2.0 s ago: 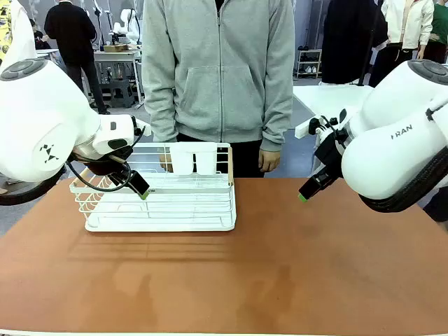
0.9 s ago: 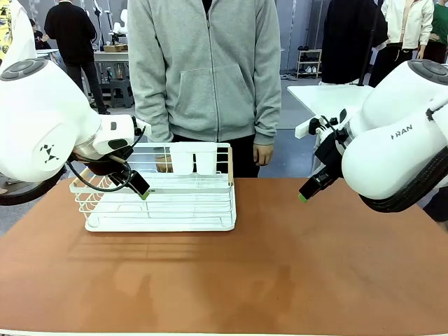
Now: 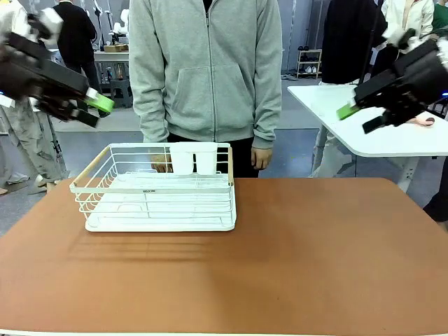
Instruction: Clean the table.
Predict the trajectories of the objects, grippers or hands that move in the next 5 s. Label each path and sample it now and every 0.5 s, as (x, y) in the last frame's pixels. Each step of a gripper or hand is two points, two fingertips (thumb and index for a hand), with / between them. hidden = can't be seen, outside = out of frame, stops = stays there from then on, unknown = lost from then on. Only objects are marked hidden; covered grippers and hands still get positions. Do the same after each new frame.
pink lint roller: (414, 120) (414, 120) (414, 120) (414, 120) (414, 120) (414, 120) (414, 120) (420, 110) (380, 87) (274, 80) (194, 95)
hand on the left: (170, 167)/(166, 173) (171, 167)/(167, 173) (173, 167)/(169, 173) (174, 167)/(170, 173) (187, 167)/(182, 173) (217, 167)/(212, 172) (256, 162)/(250, 167) (253, 160)/(247, 165) (279, 131)/(274, 138) (271, 85)/(269, 93) (191, 94)/(190, 101)
hand on the right: (253, 165)/(256, 169) (255, 165)/(258, 169) (255, 165)/(258, 169) (255, 162)/(258, 167) (278, 147)/(282, 151) (334, 121)/(340, 122) (380, 118)/(386, 120) (403, 103)/(400, 108) (380, 68)/(379, 79) (282, 67)/(279, 76) (235, 96)/(235, 105)
robot's left gripper: (107, 109)/(96, 123) (1, 94)/(3, 124) outside outside stops
robot's right gripper: (365, 130)/(343, 115) (447, 131)/(443, 94) outside outside stops

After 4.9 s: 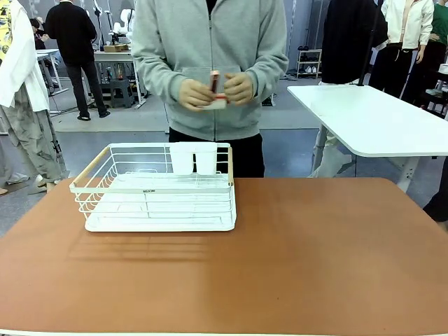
pink lint roller: (215, 93) (123, 106) (90, 122) (94, 119) (95, 117) (91, 115) (88, 112) (87, 112) stops
hand on the left: (212, 91)/(214, 99) (121, 105)/(111, 111) (90, 116)/(75, 119) (93, 113)/(78, 116) (93, 110)/(78, 113) (89, 108)/(74, 110) (86, 105)/(71, 108) (85, 105)/(70, 107) (84, 106)/(69, 108) stops
hand on the right: (226, 75)/(225, 85) (265, 161)/(268, 166) (275, 168)/(276, 173) (281, 171)/(283, 176) (283, 173)/(286, 178) (274, 173)/(277, 178) (271, 173)/(273, 178) (270, 173)/(272, 178) (268, 172)/(271, 177) stops
robot's left gripper: outside outside outside outside outside outside (26, 65)/(15, 106) (48, 80)/(37, 118) (55, 81)/(44, 119) (61, 88)/(52, 118) (63, 93)/(57, 111)

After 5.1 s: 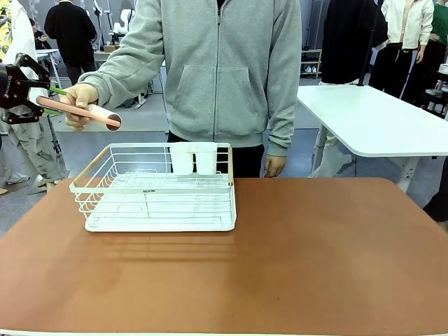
white wire dish rack: (157, 188) (157, 188) (157, 188) (157, 188) (157, 188) (157, 188) (157, 188) (157, 188) (159, 184) (185, 166) (243, 135)
hand on the left: (81, 107)/(66, 109) (78, 109)/(63, 112) (72, 115)/(58, 120) (100, 150)/(92, 155) (168, 165)/(165, 171) (192, 167)/(188, 172) (172, 165)/(167, 171) (117, 157)/(110, 168) (110, 157)/(103, 174) (138, 145)/(128, 169) (186, 119)/(172, 142)
hand on the right: (266, 171)/(268, 177) (266, 172)/(268, 177) (266, 173)/(269, 178) (267, 174)/(270, 178) (265, 175)/(268, 180) (273, 174)/(275, 178) (279, 170)/(279, 175) (249, 174)/(255, 191) (226, 175)/(242, 193) (245, 154)/(258, 171) (292, 114)/(300, 136)

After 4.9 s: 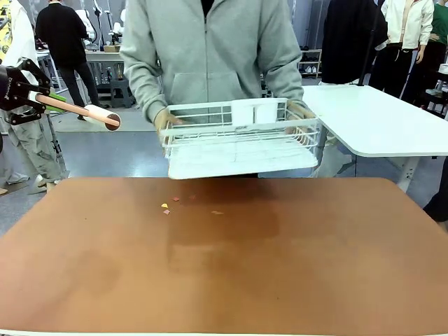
pink lint roller: (83, 112) (83, 112) (83, 112) (78, 124) (75, 136) (81, 142) (87, 144) (100, 152) (117, 160) (128, 169) (132, 178)
white wire dish rack: (239, 138) (258, 124) (259, 121) (236, 110) (208, 101) (201, 98) (208, 98) (201, 97) (201, 98) (204, 100) (204, 101)
hand on the left: (185, 124)/(170, 146) (190, 100)/(181, 129) (197, 98)/(185, 122) (184, 93)/(173, 114) (165, 90)/(156, 107) (161, 89)/(152, 105) (168, 89)/(160, 106) (163, 87)/(155, 104) stops
hand on the right: (288, 116)/(298, 136) (308, 105)/(309, 133) (312, 103)/(312, 129) (284, 94)/(284, 115) (253, 93)/(255, 108) (245, 94)/(249, 108) (250, 96)/(256, 109) (246, 96)/(254, 110) (247, 97)/(255, 112) stops
robot's left gripper: (63, 100)/(60, 108) (63, 100)/(60, 108) (63, 100)/(60, 108) (62, 103)/(58, 111) (52, 122)/(46, 127) (76, 127)/(70, 132) (75, 126)/(69, 130) (88, 134)/(83, 137) (109, 143)/(105, 146) (120, 158)/(115, 161) (123, 164)/(119, 168)

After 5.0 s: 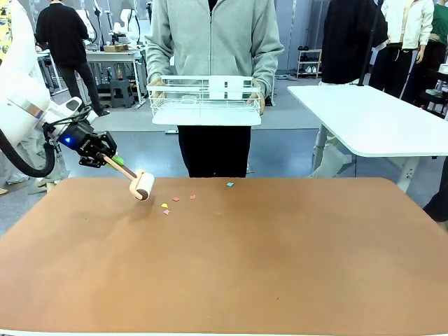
pink lint roller: (132, 178) (132, 178) (139, 184) (151, 187) (167, 189) (185, 191) (203, 192) (214, 192) (219, 191) (189, 176) (151, 167)
orange paper scrap: (193, 197) (193, 197) (193, 197) (193, 197) (193, 197) (202, 193) (216, 188) hidden hidden hidden hidden
robot's left gripper: (123, 164)/(119, 168) (123, 164)/(119, 168) (128, 169)/(124, 173) (140, 174)/(137, 177) (157, 175)/(154, 179) (176, 178)/(172, 182) (195, 180)/(191, 184) (212, 179)/(208, 183) (211, 176)/(207, 180) (183, 158)/(179, 162) (136, 147)/(132, 152)

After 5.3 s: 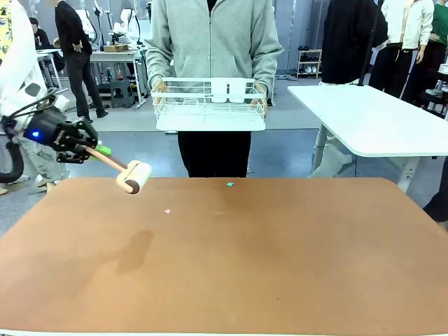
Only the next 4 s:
pink lint roller: (122, 171) (107, 181) (112, 189) (122, 195) (127, 198) (130, 198) (134, 197) (142, 197) (153, 198)
white wire dish rack: (209, 104) (209, 105) (208, 106) (208, 106) (206, 106) (201, 106) (197, 106) stops
yellow paper scrap: hidden hidden hidden hidden (139, 202) (145, 203) (152, 204) hidden hidden
red paper scrap: hidden hidden hidden hidden hidden hidden (147, 194) (160, 198) hidden
hand on the left: (167, 88)/(158, 107) (167, 89)/(158, 108) (165, 90)/(157, 109) (164, 90)/(157, 110) (163, 91)/(154, 110) (159, 91)/(149, 110) (154, 92)/(145, 111) (153, 95)/(146, 115) (151, 95)/(144, 117)
hand on the right: (253, 102)/(261, 116) (252, 102)/(261, 116) (252, 102)/(260, 116) (251, 103)/(259, 116) (249, 103)/(258, 116) (245, 103)/(254, 116) (239, 103)/(249, 115) (238, 101)/(248, 114) (236, 101)/(246, 113)
robot's left gripper: (107, 155)/(106, 158) (91, 166)/(90, 168) (98, 173)/(95, 178) (109, 179)/(109, 179) (116, 184)/(113, 186) (118, 184)/(115, 187) (121, 185)/(119, 187) (129, 185)/(129, 185) (139, 185)/(137, 187)

